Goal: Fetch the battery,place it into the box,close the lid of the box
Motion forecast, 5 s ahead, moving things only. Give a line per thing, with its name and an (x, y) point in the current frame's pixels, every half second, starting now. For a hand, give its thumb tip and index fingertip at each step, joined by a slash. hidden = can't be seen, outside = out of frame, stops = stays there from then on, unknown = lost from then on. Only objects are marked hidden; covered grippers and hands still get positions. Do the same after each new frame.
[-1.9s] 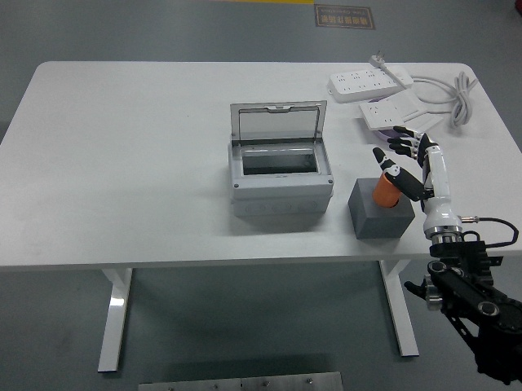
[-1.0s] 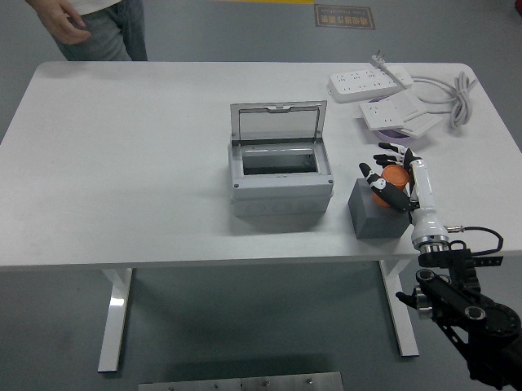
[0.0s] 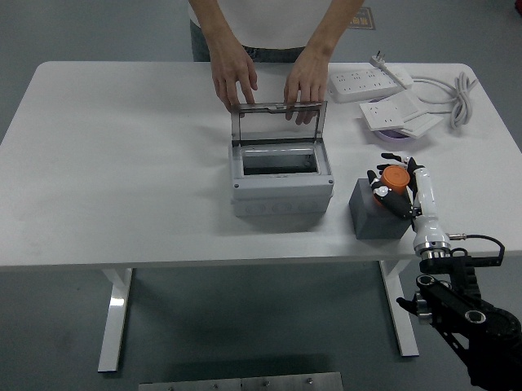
orange cylindrical battery: (390, 187) (387, 189) (387, 187) (383, 171) (360, 140) (328, 137) (281, 138) (277, 148) (280, 141) (281, 140) (294, 154)
white and black robot hand: (370, 172)/(382, 155) (373, 178)/(372, 163) (369, 174)/(368, 158) (363, 159)/(361, 144) (335, 136)/(330, 125) (306, 142)/(300, 128) (257, 150)/(250, 130) (254, 160)/(247, 142) (256, 151)/(250, 133) (256, 150)/(250, 132) (245, 149)/(250, 134)
human hand on the left: (255, 89)/(252, 107) (259, 104)/(261, 132) stops
human hand on the right: (286, 100)/(288, 119) (282, 103)/(284, 134) stops

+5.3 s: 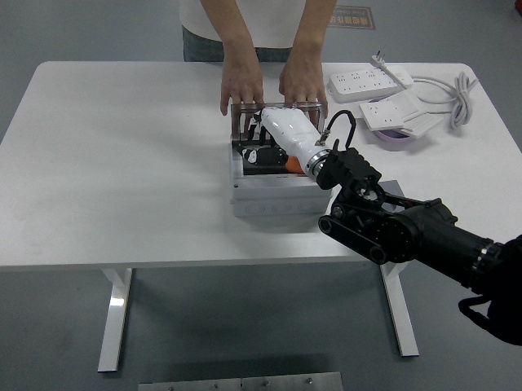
orange cylindrical battery: (302, 162) (296, 161) (269, 165) (272, 165) (286, 167) (301, 170) stops
transparent hinged box lid: (278, 121) (278, 121) (278, 121) (278, 121) (278, 121) (278, 121) (278, 121) (278, 121) (278, 125) (278, 131) (278, 139)
white and black robot hand: (238, 148)/(250, 135) (243, 139)/(255, 126) (256, 135)/(260, 127) (260, 99)/(260, 88) (257, 85)/(261, 74) (241, 91)/(262, 82) (244, 92)/(266, 83) (253, 106)/(274, 96) (249, 119)/(270, 107) (243, 127)/(265, 113) (241, 138)/(264, 124)
human hand on the right: (281, 95)/(285, 134) (335, 120)/(343, 144) (304, 113)/(315, 125) (298, 160)/(318, 176) (308, 150)/(314, 160) (295, 108)/(301, 123) (283, 101)/(284, 134) (281, 98)/(284, 134) (281, 98)/(284, 131) stops

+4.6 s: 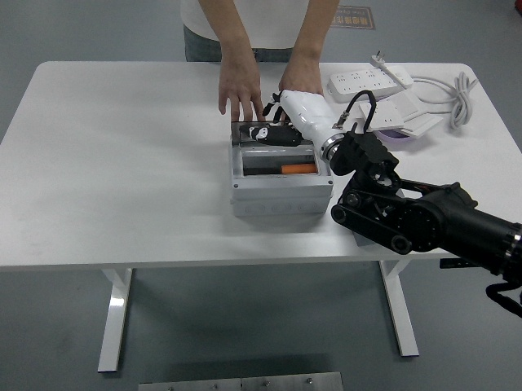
transparent hinged box lid: (278, 133) (278, 140) (279, 151) (280, 160) stops
white and black robot hand: (241, 128)/(264, 114) (241, 141)/(263, 126) (246, 144)/(273, 131) (259, 141)/(291, 130) (310, 111)/(338, 108) (394, 73)/(394, 89) (469, 65)/(453, 79) (460, 86)/(454, 69) (454, 92)/(446, 74) (449, 98)/(440, 80) (450, 100)/(442, 81)
human hand on the left: (257, 104)/(263, 128) (257, 104)/(263, 131) (219, 68)/(214, 89) (184, 40)/(171, 55) (165, 42)/(159, 51) outside outside outside outside outside outside
human hand on the right: (281, 97)/(285, 127) (281, 99)/(285, 129) (279, 96)/(282, 121) (277, 95)/(280, 114) outside outside outside outside outside outside outside

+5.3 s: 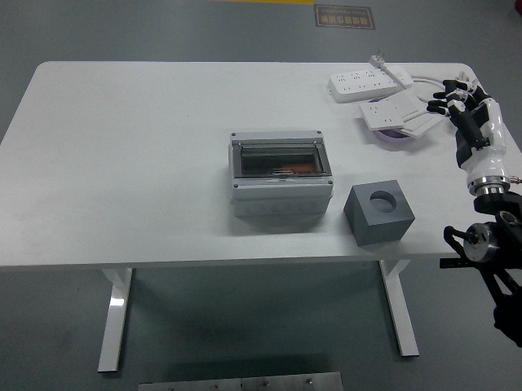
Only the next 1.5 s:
white and black robot hand: (452, 101)/(444, 82) (460, 100)/(453, 82) (465, 99)/(458, 80) (467, 99)/(460, 80)

